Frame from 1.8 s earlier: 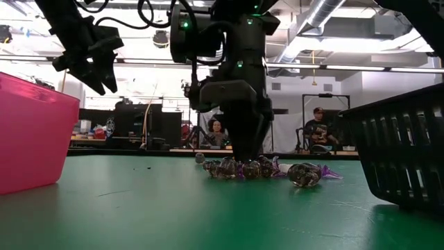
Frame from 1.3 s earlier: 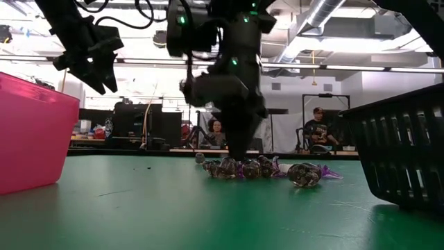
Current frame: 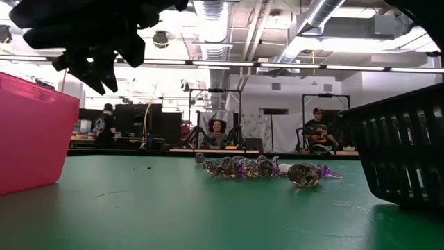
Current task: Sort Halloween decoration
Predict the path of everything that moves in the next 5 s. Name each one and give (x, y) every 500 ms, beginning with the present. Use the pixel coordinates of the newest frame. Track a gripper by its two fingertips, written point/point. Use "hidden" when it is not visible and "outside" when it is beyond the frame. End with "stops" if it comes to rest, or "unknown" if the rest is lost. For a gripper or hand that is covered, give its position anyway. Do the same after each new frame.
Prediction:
purple translucent witch hat: (320, 171) (320, 171) (320, 171) (320, 171) (321, 171) (307, 162) (236, 117) (137, 53) hidden hidden hidden
robot's right gripper: (15, 14)/(31, 38) (233, 86)/(241, 96) (307, 124)/(318, 132) (307, 161)/(321, 165) (316, 186)/(330, 187) (321, 183)/(321, 183) (247, 126)/(247, 126) (111, 49)/(111, 49) (23, 36)/(34, 50) (215, 86)/(219, 95) (324, 112)/(328, 118)

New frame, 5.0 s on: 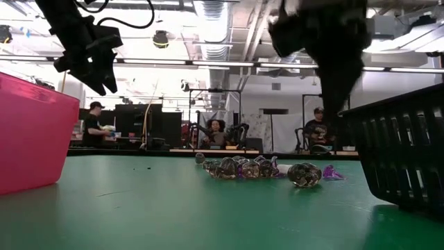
purple translucent witch hat: (332, 173) (332, 173) (334, 173) (350, 173) (338, 172) (338, 172) (337, 172) (324, 163) (260, 114) (196, 65) hidden
robot's right gripper: (324, 112)/(328, 118) (331, 154)/(323, 154) (342, 183)/(327, 180) (335, 184)/(335, 184) (288, 140)/(288, 140) (322, 133)/(320, 135) (345, 175)/(339, 173) (346, 182)/(344, 181) (324, 164)/(323, 164) (210, 79)/(210, 80) (118, 58)/(118, 59)

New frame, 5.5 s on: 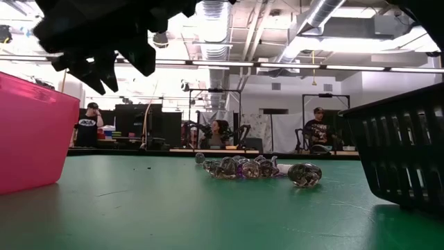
smoky translucent skull: (200, 158) (200, 158) (200, 158) (200, 158) (200, 158) (200, 158) (200, 158) hidden hidden hidden (277, 22)
robot's right gripper: (38, 30)/(44, 41) (229, 111)/(229, 113) (225, 135)/(229, 139) (221, 164)/(225, 162) (245, 190)/(250, 188) (249, 191)/(250, 190) (207, 120)/(210, 121) (182, 165)/(194, 165) (195, 181)/(200, 180) (199, 116)/(203, 119) outside/(331, 18)

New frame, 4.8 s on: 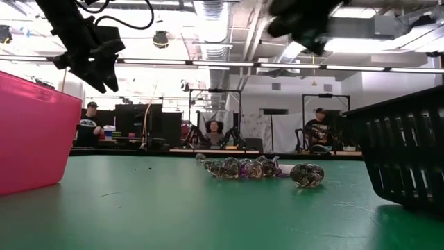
robot's right gripper: (262, 23)/(262, 37) outside/(443, 93) (295, 44)/(288, 68) (212, 97)/(218, 99) (195, 139)/(202, 139) (189, 167)/(197, 167) (190, 165)/(195, 165) (189, 81)/(193, 86) outside outside (438, 19)/(397, 75)

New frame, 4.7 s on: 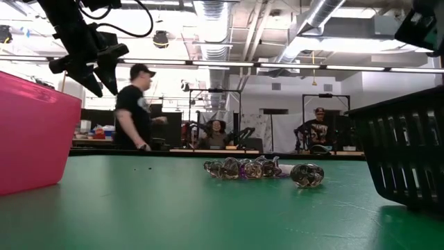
smoky translucent skull: (305, 175) (305, 175) (305, 175) (301, 176) (294, 176) (292, 176) (291, 176) (284, 175) (282, 174) (282, 171) (284, 164)
smoky translucent skull: (312, 174) (312, 174) (312, 174) (312, 174) (312, 174) (312, 173) (314, 171) (316, 175) (322, 178) (326, 179) (326, 179)
robot's right gripper: outside (340, 75)/(331, 99) (312, 124)/(310, 134) (314, 182)/(313, 184) (286, 176)/(290, 181) (288, 178)/(291, 180) (289, 151)/(291, 157) (389, 9)/(378, 40) (313, 64)/(310, 81) (279, 123)/(274, 139) (271, 182)/(269, 185)

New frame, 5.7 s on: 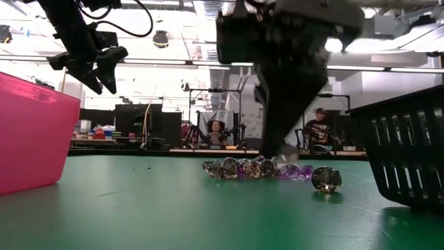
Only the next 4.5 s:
smoky translucent skull: (285, 156) (364, 67) hidden hidden hidden hidden hidden hidden hidden hidden
robot's right gripper: (266, 153)/(265, 155) (350, 65)/(342, 73) outside (360, 51)/(339, 79) (293, 100)/(300, 116) (314, 145)/(322, 155) (312, 146)/(324, 157) (322, 175)/(332, 180) (325, 181)/(333, 183) (325, 181)/(331, 183)

